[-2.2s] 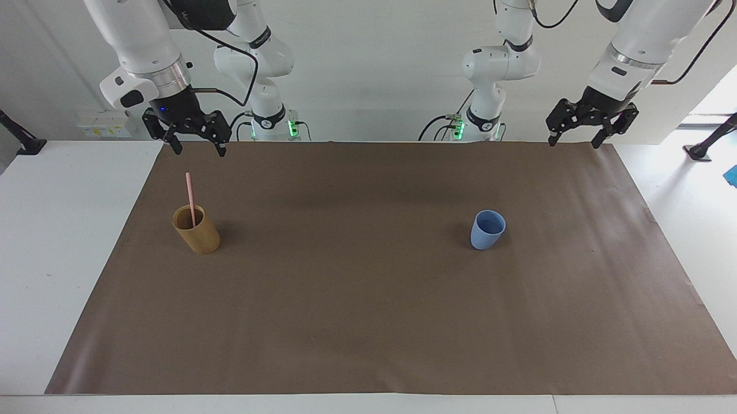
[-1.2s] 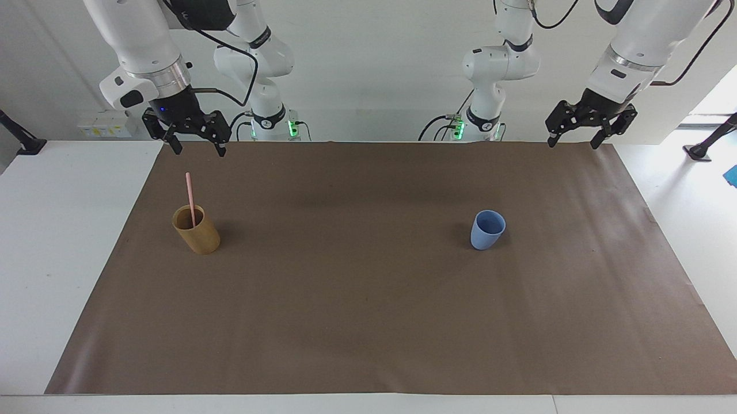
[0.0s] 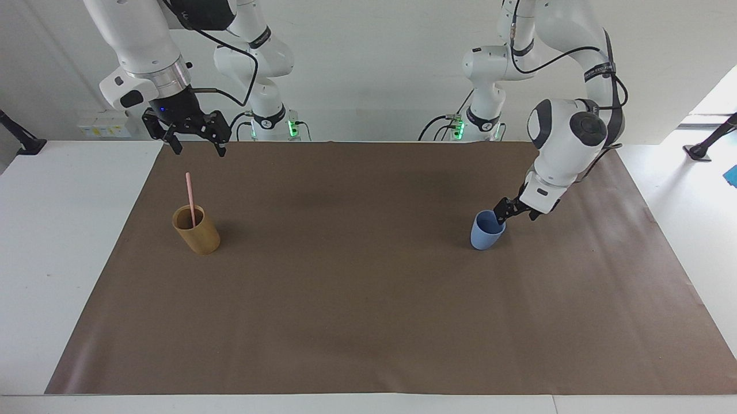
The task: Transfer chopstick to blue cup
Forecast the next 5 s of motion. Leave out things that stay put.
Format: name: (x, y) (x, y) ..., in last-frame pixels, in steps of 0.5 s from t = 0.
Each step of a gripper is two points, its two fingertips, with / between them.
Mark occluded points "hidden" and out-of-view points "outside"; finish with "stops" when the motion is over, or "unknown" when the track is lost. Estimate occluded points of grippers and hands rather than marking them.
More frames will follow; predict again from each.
blue cup: (487, 230) (487, 230) (488, 231) (491, 231) (444, 220) (390, 215) (355, 221) stops
robot's left gripper: (500, 226)/(529, 221) (490, 229)/(515, 225) (502, 231)/(504, 230) (492, 223)/(493, 223) (416, 209)/(417, 209) (380, 213)/(382, 213) (367, 219)/(368, 219) (366, 222)/(367, 222) (381, 218)/(407, 214) (464, 203)/(501, 198) (525, 197)/(563, 198)
robot's right gripper: (181, 151)/(222, 153) (181, 151)/(222, 153) (181, 151)/(221, 153) (181, 151)/(221, 153) (181, 151)/(221, 153) (181, 151)/(221, 153) (181, 151)/(221, 153) (181, 151)/(221, 153) (181, 151)/(221, 153) (174, 153)/(214, 156) (170, 177)/(207, 182)

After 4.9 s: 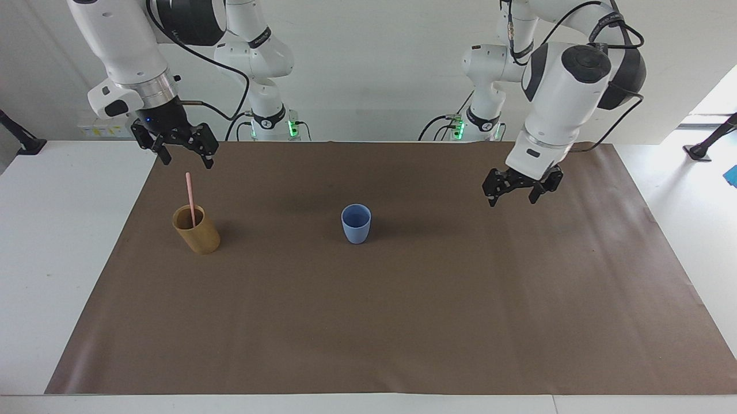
pink chopstick: (192, 208) (192, 208) (192, 208) (192, 209) (193, 211) (190, 197) (205, 182) (242, 178) (309, 180) (357, 185) (358, 202)
robot's left gripper: (516, 202)/(554, 202) (540, 154)/(580, 156) (542, 139)/(583, 141) (557, 132)/(597, 134) (552, 125)/(592, 128) stops
robot's right gripper: (171, 170)/(209, 175) (164, 183)/(197, 188) (174, 188)/(205, 190) (184, 191)/(197, 191) (181, 187)/(184, 187) (186, 162)/(189, 162) (208, 147)/(211, 147) (268, 146)/(270, 147) (330, 150)/(333, 151) (361, 155)/(363, 156) (361, 175)/(363, 176)

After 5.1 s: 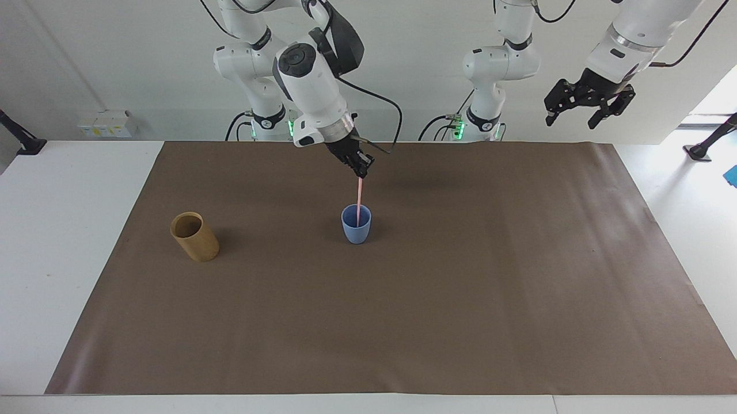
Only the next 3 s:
robot's right gripper: (360, 176)/(362, 177) (356, 181)/(363, 184) (339, 184)/(362, 193) (291, 199)/(324, 205) (271, 196)/(308, 198) (219, 180)/(257, 182) (197, 153)/(237, 158)

